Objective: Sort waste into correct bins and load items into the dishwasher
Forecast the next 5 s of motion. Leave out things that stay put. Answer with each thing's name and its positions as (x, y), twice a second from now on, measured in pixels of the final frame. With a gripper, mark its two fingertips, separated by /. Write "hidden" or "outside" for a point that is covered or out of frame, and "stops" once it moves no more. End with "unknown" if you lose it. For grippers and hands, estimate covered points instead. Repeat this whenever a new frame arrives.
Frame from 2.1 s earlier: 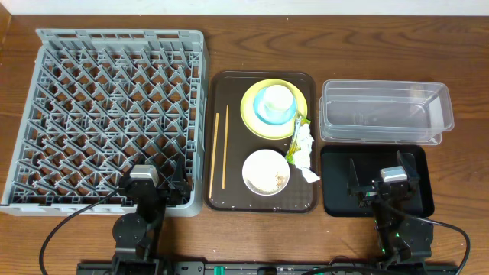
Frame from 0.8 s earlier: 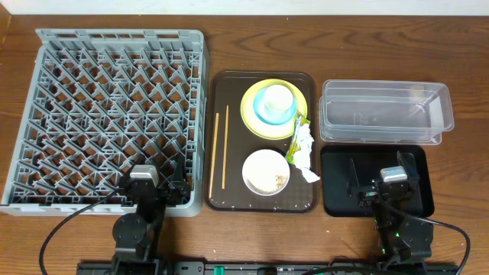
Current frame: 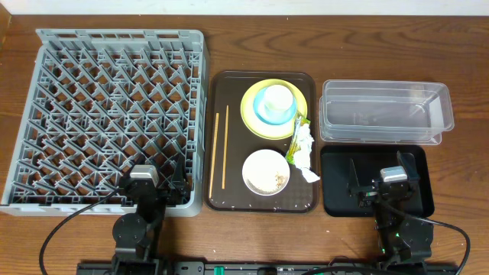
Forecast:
left gripper: (125, 167)/(181, 159) (125, 167)/(181, 159) (125, 167)/(182, 159) (136, 165)/(183, 165) (178, 161)/(185, 189) (213, 160)/(213, 170) (221, 162)/(220, 170) (239, 181)/(235, 194) (220, 181)/(214, 196) (196, 178)/(188, 196) (171, 175)/(162, 195)

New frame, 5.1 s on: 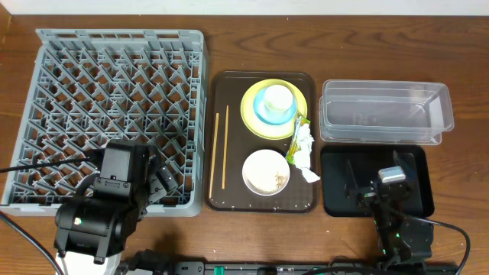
crumpled white napkin: (305, 153) (305, 153) hidden hidden (305, 153) (305, 153) (305, 153) (305, 149) (316, 125) (375, 95) (378, 107)
right gripper: (348, 160)/(396, 152) (327, 168)/(362, 155) (293, 179)/(305, 161) (264, 187)/(257, 166) (302, 167)/(321, 158) (301, 170)/(320, 162) (299, 172)/(317, 161) (300, 163)/(312, 155) (314, 137)/(322, 132) (369, 106)/(377, 102) (366, 115)/(367, 96)

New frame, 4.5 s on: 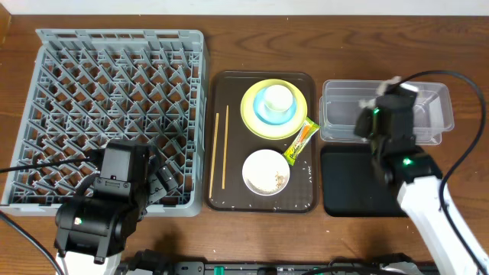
crumpled white napkin: (380, 95) (378, 108) hidden hidden (377, 118) stops
yellow-green snack wrapper: (301, 141) (301, 141) (301, 141) hidden hidden hidden (316, 108) (401, 91) (381, 111) stops
white bowl: (266, 172) (266, 172) (266, 172) (265, 173) (264, 174) (261, 176) (261, 176) (261, 176) (261, 176) (271, 175) (282, 173)
rice and food scraps: (268, 176) (268, 176) (268, 176) (267, 177) (266, 178) (264, 181) (264, 181) (264, 181) (264, 181) (273, 179) (284, 177)
right gripper: (374, 105)/(382, 101) (365, 116)/(366, 96) (345, 134)/(336, 107) (319, 146)/(319, 126) (296, 153)/(310, 140) (294, 141)/(305, 136) (309, 119)/(318, 119) (393, 97)/(402, 99) (367, 114)/(386, 98) (344, 132)/(364, 115) (321, 151)/(340, 134)

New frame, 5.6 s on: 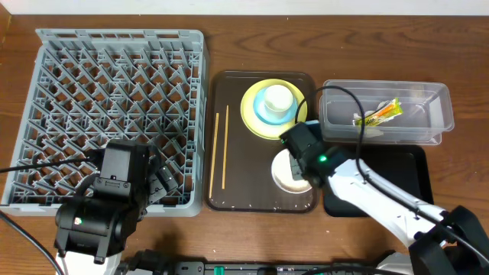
white bowl: (295, 170) (295, 170) (295, 170) (295, 170) (309, 168) (344, 164) (369, 163) (373, 166) (371, 167) (373, 168) (376, 166)
rice and food scraps: (296, 174) (298, 173) hidden hidden hidden (360, 168) (371, 171) (377, 175) (376, 184) (374, 192) (373, 195)
right gripper: (296, 173)/(313, 157) (281, 181)/(302, 165) (277, 201)/(293, 182) (276, 200)/(291, 184) (290, 192)/(301, 177) (327, 175)/(332, 161) (355, 163)/(355, 153) (365, 160)/(364, 154) (368, 163)/(370, 158) (374, 166)/(378, 161) (379, 165)/(383, 160)

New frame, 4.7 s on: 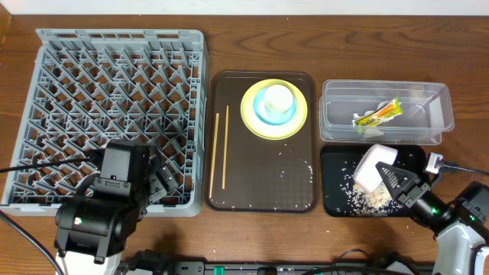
white bowl: (374, 167) (377, 166) (379, 164) (379, 163) (372, 147) (312, 157) (298, 171) (294, 174) stops
left gripper: (168, 174)/(159, 195) (168, 174)/(159, 195) (168, 174)/(159, 195) (168, 174)/(159, 195) (168, 174)/(159, 195) (168, 174)/(159, 195) (168, 174)/(159, 195) (168, 174)/(159, 195) (168, 174)/(159, 195) (169, 170)/(160, 190) (186, 155)/(191, 164)
right gripper: (377, 167)/(380, 163) (381, 163)/(385, 159) (386, 160)/(390, 156) (386, 158)/(390, 153) (377, 146)/(381, 141) (310, 159)/(316, 153) (284, 186)/(293, 178) (283, 190)/(297, 174) (351, 176)/(362, 152) (371, 173)/(383, 147) (373, 173)/(386, 147)

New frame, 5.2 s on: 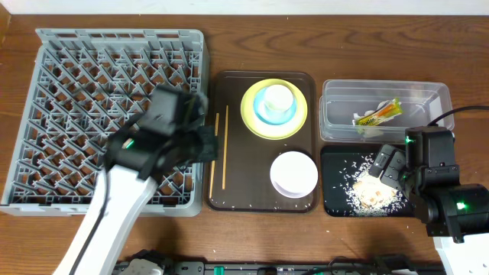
wooden chopstick: (225, 147) (227, 148) (229, 148) (231, 148) (230, 144) (229, 139) (209, 132) (186, 124) (186, 127) (186, 132) (186, 134)
left gripper: (197, 147)/(212, 148) (207, 147)/(221, 148) (216, 147)/(229, 148) (226, 147)/(238, 148) (226, 144)/(236, 145) (226, 141)/(234, 142) (207, 135)/(214, 136) (183, 128)/(190, 129) (182, 129)/(194, 131) (180, 131)/(199, 133) (179, 131)/(204, 134)

